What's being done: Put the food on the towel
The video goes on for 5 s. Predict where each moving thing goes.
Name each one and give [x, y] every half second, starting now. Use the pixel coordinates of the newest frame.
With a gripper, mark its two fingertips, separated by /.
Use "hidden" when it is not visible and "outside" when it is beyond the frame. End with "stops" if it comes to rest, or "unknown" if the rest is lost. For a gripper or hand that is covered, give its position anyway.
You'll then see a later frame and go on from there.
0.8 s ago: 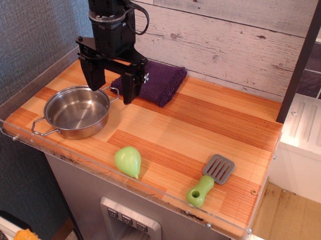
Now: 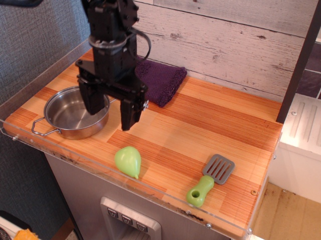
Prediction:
green toy pear: [128, 161] [127, 161] [127, 160] [131, 144] [139, 117] [147, 90] [151, 75] stops
black robot gripper: [95, 113]/[127, 129] [102, 132]/[133, 149] [110, 150]/[140, 169] [117, 143]/[146, 160] [126, 119]/[153, 131] [134, 94]/[159, 103] [139, 80]/[162, 87] [138, 81]/[162, 89] [131, 73]/[162, 82] [122, 73]/[156, 84] [117, 88]/[150, 100]

